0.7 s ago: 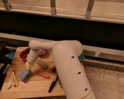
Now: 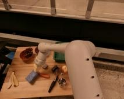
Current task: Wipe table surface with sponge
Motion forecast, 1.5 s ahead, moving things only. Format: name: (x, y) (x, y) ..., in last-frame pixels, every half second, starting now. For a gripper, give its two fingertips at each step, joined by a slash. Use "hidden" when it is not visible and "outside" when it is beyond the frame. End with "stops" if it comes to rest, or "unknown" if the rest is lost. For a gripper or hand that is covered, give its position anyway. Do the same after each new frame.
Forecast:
blue sponge: (32, 77) (24, 74) (26, 77) (28, 80)
robot's right gripper: (37, 71)/(37, 71) (29, 68)/(30, 68) (25, 69)/(26, 69) (32, 72)/(32, 72)

